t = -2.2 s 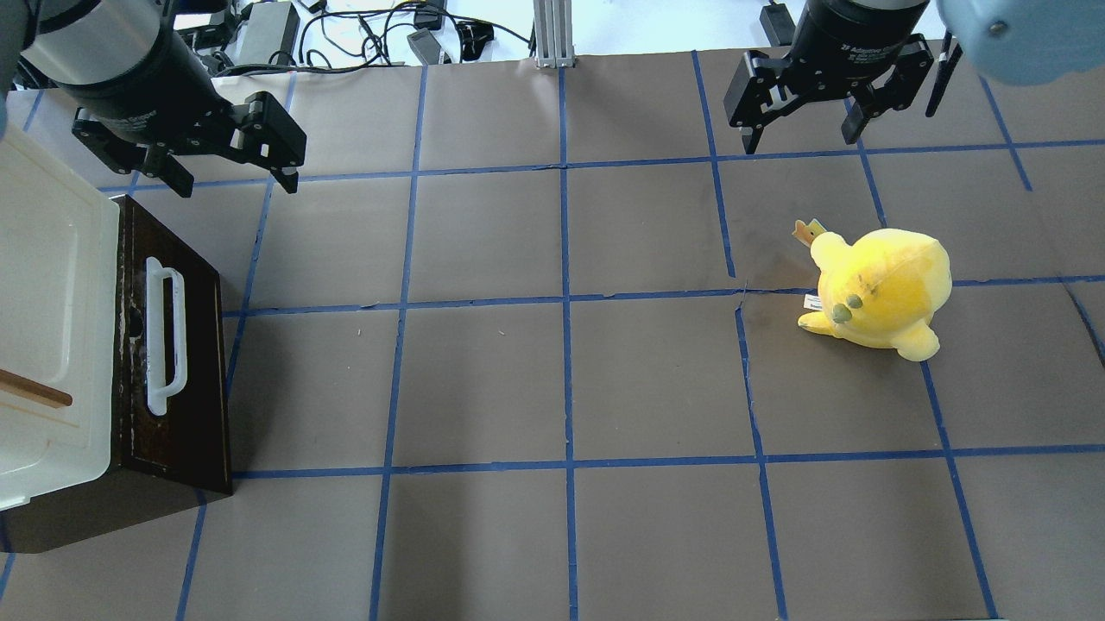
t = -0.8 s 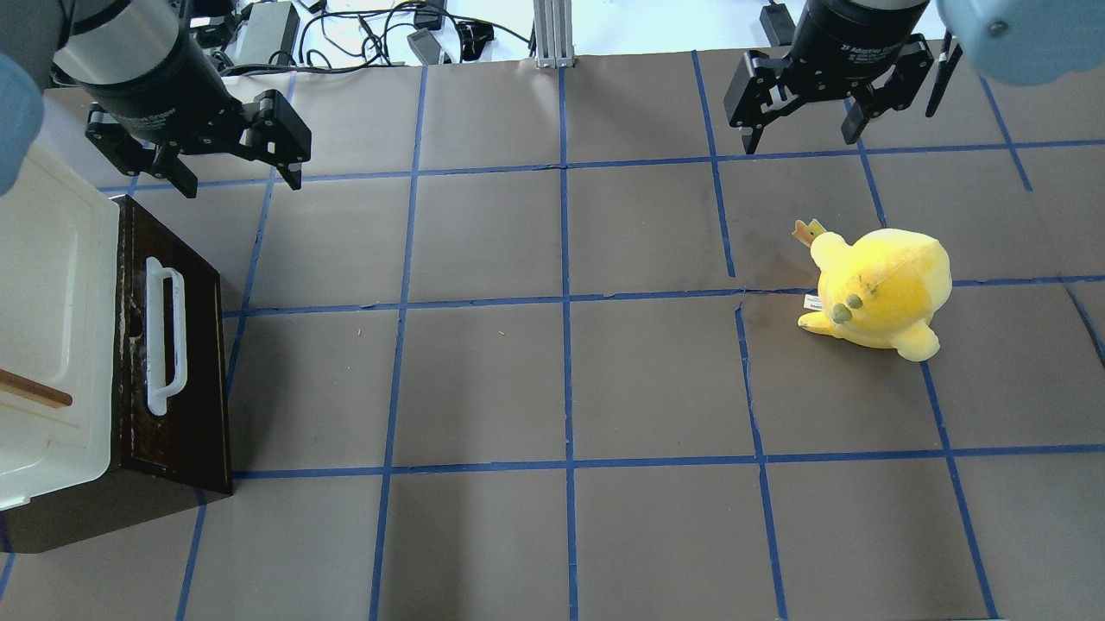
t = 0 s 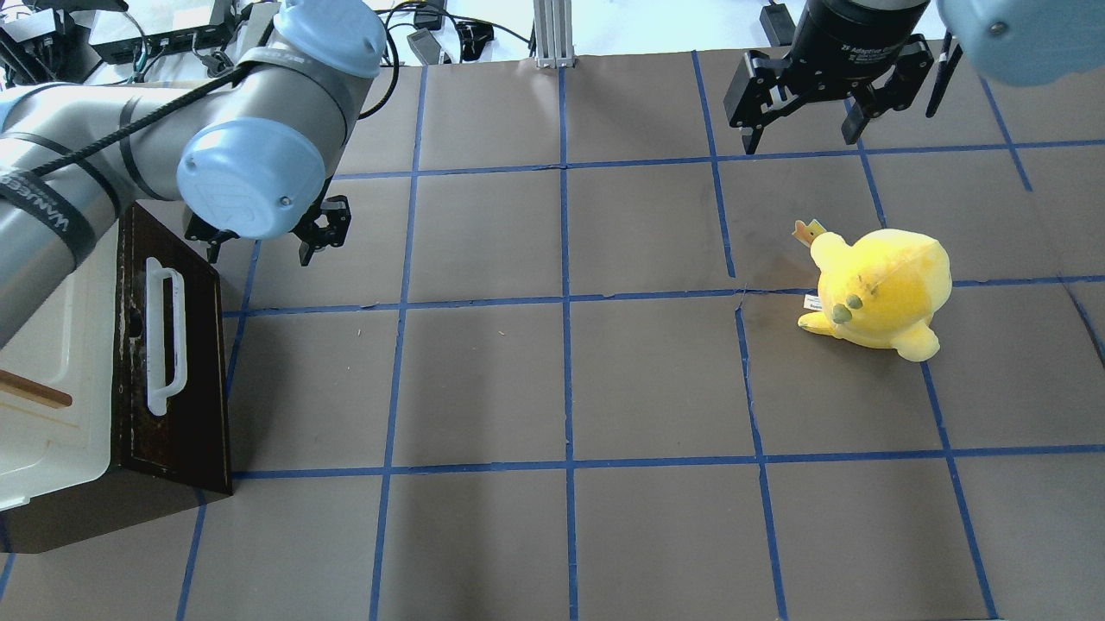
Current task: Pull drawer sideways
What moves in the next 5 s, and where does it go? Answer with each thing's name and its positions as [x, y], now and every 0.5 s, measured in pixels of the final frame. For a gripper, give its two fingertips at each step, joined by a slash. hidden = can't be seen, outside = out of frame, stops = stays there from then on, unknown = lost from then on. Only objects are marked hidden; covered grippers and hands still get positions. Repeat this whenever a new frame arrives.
robot's left gripper: [217, 258]/[300, 260] [206, 285]/[279, 298] [182, 298]/[246, 325] [167, 288]/[225, 324] [155, 286]/[210, 325] [149, 292]/[204, 331] [149, 292]/[198, 326] [145, 302]/[183, 327] [148, 304]/[179, 325] [155, 304]/[175, 317] [160, 303]/[174, 313]

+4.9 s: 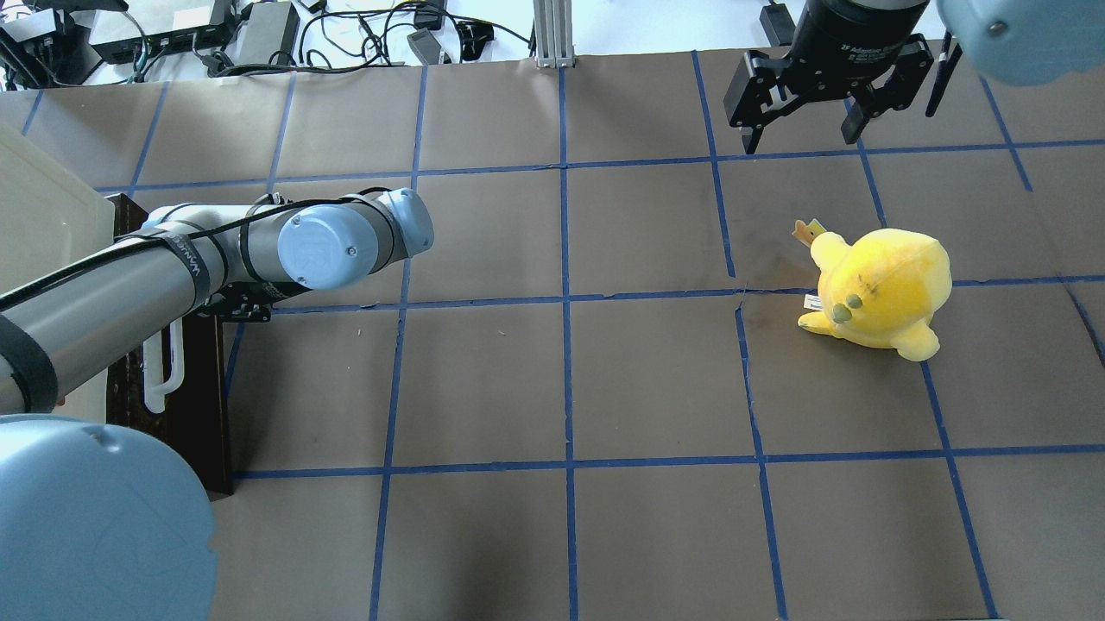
dark wooden drawer with white handle: [138, 336] [143, 337] [149, 339] [156, 336] [166, 334] [175, 333] [183, 332] [191, 331] stops
robot's left gripper: [159, 303]/[173, 313] [165, 306]/[179, 315] [175, 311]/[188, 320] [185, 305]/[198, 313] [199, 298]/[212, 306] [217, 295]/[230, 303] [239, 289]/[252, 297] [249, 288]/[261, 296] [253, 282]/[265, 291] [247, 276]/[273, 293] [263, 258]/[313, 287]

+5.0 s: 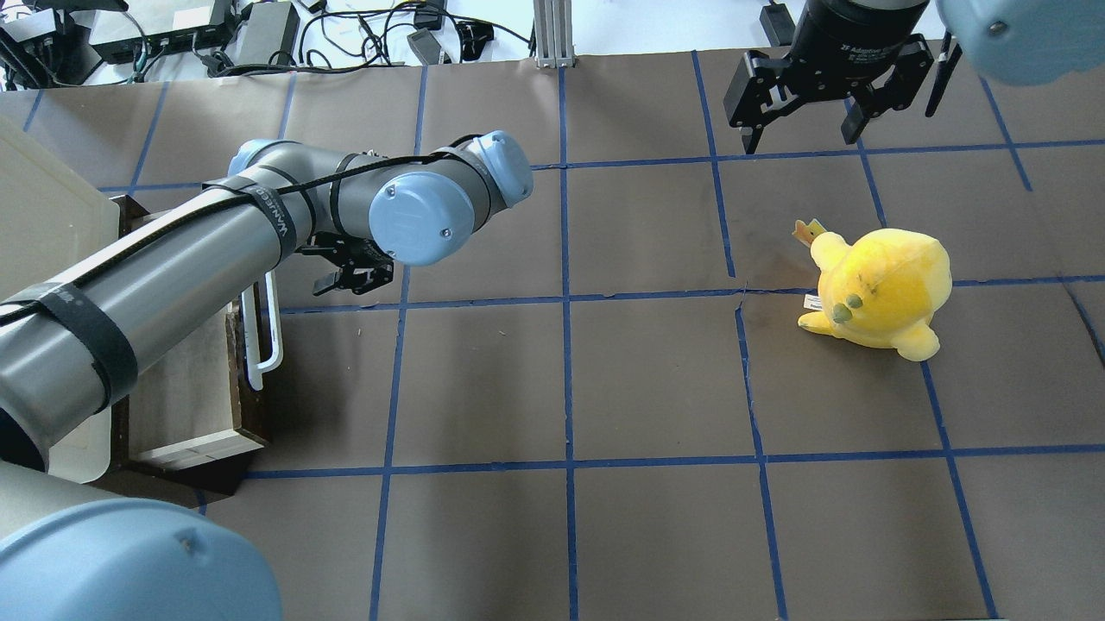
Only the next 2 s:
robot's left gripper: [262, 259]/[311, 288] [324, 234]/[386, 256] [346, 213]/[429, 227] [296, 200]/[386, 201] [222, 188]/[312, 178]

